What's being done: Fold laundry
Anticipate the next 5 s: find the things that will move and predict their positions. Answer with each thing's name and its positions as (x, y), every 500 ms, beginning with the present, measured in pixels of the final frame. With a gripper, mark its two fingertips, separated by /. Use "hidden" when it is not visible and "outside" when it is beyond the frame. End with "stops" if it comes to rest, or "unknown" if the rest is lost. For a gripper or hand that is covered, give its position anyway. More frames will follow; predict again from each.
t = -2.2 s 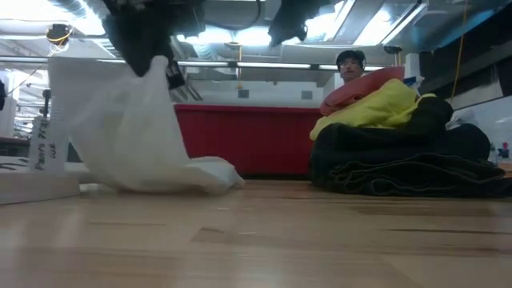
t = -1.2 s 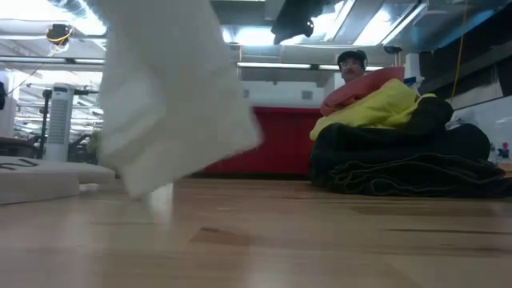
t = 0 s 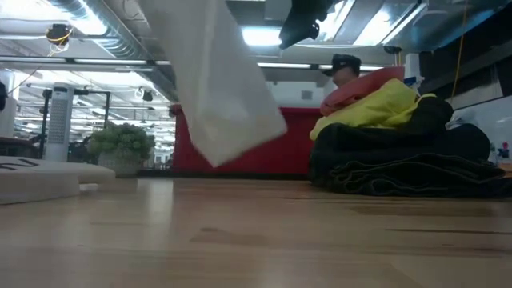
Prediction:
white cloth with tag: (216, 64) (198, 84) (190, 120) (182, 157) (188, 156) (195, 148) (208, 152) (228, 160) (231, 171) stops
robot's left gripper: outside outside (194, 152)/(194, 152) (184, 149)/(184, 149) (202, 131)/(202, 131) (214, 112)/(214, 112) (231, 117)/(231, 117) (248, 142)/(249, 141) (263, 128)/(272, 108) (251, 55)/(258, 35) (230, 1)/outside
robot's right gripper: (280, 36)/(282, 44) (281, 33)/(281, 43) (280, 34)/(282, 44) (277, 33)/(280, 44) (275, 32)/(278, 42) (275, 29)/(277, 40) (279, 38)/(282, 48) (281, 39)/(283, 49) (281, 29)/(281, 43) (292, 47)/(289, 66) (264, 72)/(261, 91)

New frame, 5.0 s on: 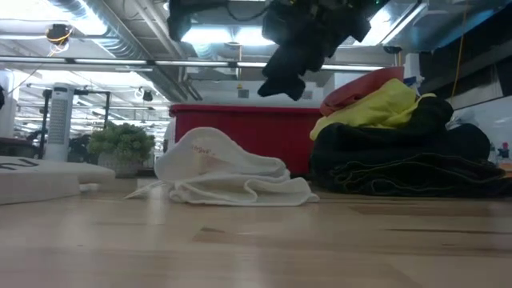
white cloth with tag: (230, 174) (230, 174) (238, 174) (236, 161) (229, 140) (276, 76) (315, 66) (344, 77) (354, 88) (354, 89) (352, 92)
folded pink garment: (362, 90) (362, 90) (362, 90) (362, 90) (362, 90) (362, 90) (362, 90) (361, 94) (360, 97) stops
robot's left gripper: (230, 1)/outside (212, 5)/outside (204, 4)/outside (194, 13)/outside (180, 32)/(178, 15) (180, 35)/(178, 19) (180, 35)/(178, 19) (180, 37)/(179, 21) (187, 54)/(187, 38) (194, 57)/(194, 43) (220, 67)/(222, 54)
robot's right gripper: (264, 72)/(261, 91) (227, 135)/(229, 148) (240, 173)/(240, 187) (236, 155)/(236, 156) (233, 91)/(233, 91) (280, 35)/(280, 35) (323, 27)/(323, 27) (356, 47)/(356, 47) (381, 101)/(381, 101) (384, 72)/(392, 78) (357, 81)/(357, 81)

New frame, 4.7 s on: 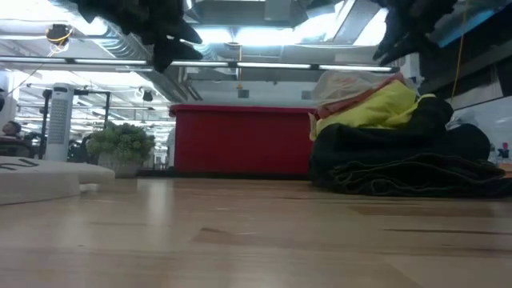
white cloth with tag: (354, 89) (351, 94) (352, 94) (352, 94) (352, 94) (352, 94) (348, 94) (344, 93) (359, 74) (412, 28) (411, 31)
folded pink garment: (360, 98) (359, 102) (358, 101) (358, 101) (358, 101) (358, 101) (356, 101) (352, 100) (367, 86) (420, 52) (418, 53)
folded yellow garment: (372, 112) (371, 115) (371, 114) (371, 114) (371, 114) (371, 114) (368, 115) (364, 115) (381, 103) (435, 74) (429, 74)
folded black garment: (388, 132) (388, 133) (388, 134) (388, 134) (388, 134) (388, 134) (385, 134) (383, 134) (398, 128) (440, 116) (438, 115)
folded dark jeans: (406, 166) (406, 166) (406, 166) (406, 166) (406, 166) (406, 166) (405, 166) (405, 166) (420, 167) (445, 170) (448, 170)
robot's left gripper: (201, 58)/(201, 44) (223, 78)/(225, 64) (224, 80)/(226, 67) (240, 112)/(245, 101) (270, 145)/(276, 133) (252, 132)/(257, 125) (284, 153)/(290, 144) (304, 163)/(311, 155) (322, 178)/(329, 168) (343, 182)/(351, 163) (323, 163)/(329, 143)
robot's right gripper: (375, 58)/(381, 64) (361, 109)/(361, 109) (357, 84)/(357, 85) (446, 101)/(446, 101) (458, 126)/(458, 126) (473, 116)/(473, 116) (456, 145)/(456, 145) (422, 160)/(422, 160) (436, 159)/(436, 159) outside outside

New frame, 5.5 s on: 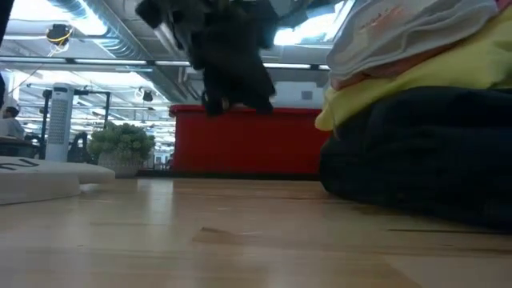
red plastic bin: (256, 141) (256, 141) (256, 141) (256, 141) (257, 135) (257, 130) (258, 119) (257, 115) (254, 122) (252, 130) (252, 130)
robot's left gripper: (267, 108)/(269, 97) (238, 84)/(240, 82) (216, 81)/(218, 82) (212, 112)/(214, 116) (208, 116)/(210, 121) (209, 107)/(210, 109) (209, 84)/(209, 84) (202, 79)/(201, 77) (202, 65)/(201, 54) (224, 47)/(226, 39) (242, 68)/(242, 68)
robot's right gripper: (499, 68)/(499, 68) outside (320, 52)/(323, 51) (301, 93)/(304, 91) (311, 116)/(313, 115) (313, 105)/(314, 105) (320, 77)/(321, 78) (333, 67)/(332, 70) (336, 45)/(337, 58) (340, 15)/(342, 23) (325, 67)/(325, 67)

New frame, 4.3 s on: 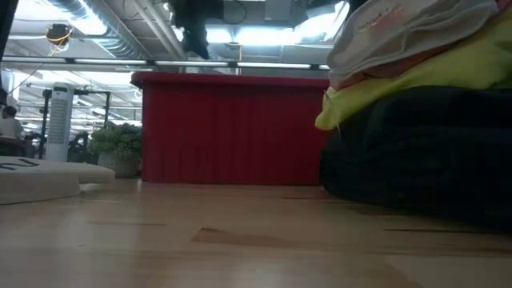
white cloth with tag: (410, 33) (410, 33) (410, 33) (410, 33) (410, 33) (410, 33) (410, 33) (410, 33) (410, 33) (408, 33) (336, 30)
folded pink garment: (416, 55) (416, 55) (416, 55) (416, 55) (416, 55) (416, 55) (416, 55) (416, 55) (416, 55) (414, 56) (350, 46)
folded yellow garment: (424, 74) (424, 74) (424, 74) (424, 74) (424, 74) (424, 74) (424, 74) (424, 74) (424, 74) (422, 74) (392, 57)
folded black garment: (436, 114) (436, 114) (436, 114) (436, 114) (436, 114) (436, 114) (436, 114) (436, 114) (436, 114) (435, 114) (413, 98)
folded dark jeans: (452, 171) (452, 171) (452, 171) (452, 171) (452, 171) (452, 171) (452, 171) (452, 171) (452, 171) (452, 171) (430, 179)
robot's left gripper: (205, 57)/(205, 45) (251, 33)/(251, 33) (222, 107)/(222, 107) (215, 98)/(215, 98) (223, 79)/(223, 79) (240, 6)/(240, 6) (234, 35)/(234, 35) (207, 44)/(207, 44) (196, 36)/(196, 36) (186, 27)/(186, 27) (178, 37)/(178, 37)
robot's right gripper: (344, 30)/(345, 40) (323, 28)/(323, 28) (333, 98)/(333, 98) (355, 98)/(355, 98) (352, 80)/(352, 80) (359, 26)/(359, 26) (355, 11)/(355, 12) (450, 33)/(450, 33) outside outside outside

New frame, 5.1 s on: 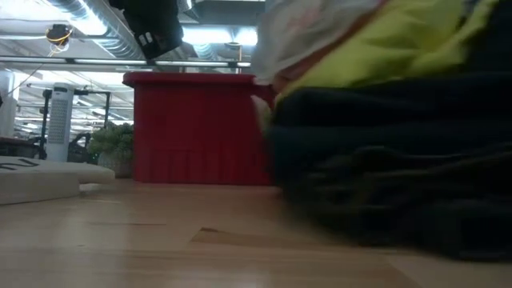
white cloth with tag: (318, 30) (220, 30) (218, 30) (218, 30) (222, 29) (251, 32) (266, 31) (258, 26) (246, 25) (250, 25) (266, 28)
folded pink garment: (334, 44) (234, 34) (234, 34) (234, 34) (237, 34) (264, 37) (279, 37) (273, 32) (266, 31) (268, 32) (278, 34)
folded yellow garment: (384, 53) (260, 48) (260, 48) (260, 48) (262, 48) (276, 54) (283, 54) (281, 49) (278, 48) (279, 49) (282, 52)
folded black garment: (408, 94) (302, 78) (301, 78) (301, 78) (302, 78) (311, 82) (316, 83) stops
folded dark jeans: (424, 181) (328, 174) stops
robot's left gripper: (178, 37)/(178, 37) (170, 47)/(170, 47) (172, 19)/(172, 19) outside (261, 2)/(261, 2) (324, 63)/(324, 63) (330, 83)/(330, 83) (330, 35)/(330, 35) (300, 14)/(300, 14) (274, 8)/(274, 8) (269, 80)/(269, 80)
robot's right gripper: outside (399, 118)/(399, 118) (446, 102)/(446, 102) (395, 36)/(395, 36) (367, 20)/(367, 20) (366, 20)/(366, 20) (364, 17)/(364, 17) (332, 9)/(332, 9) (317, 5)/(317, 5) (293, 31)/(293, 31) (325, 69)/(325, 69)

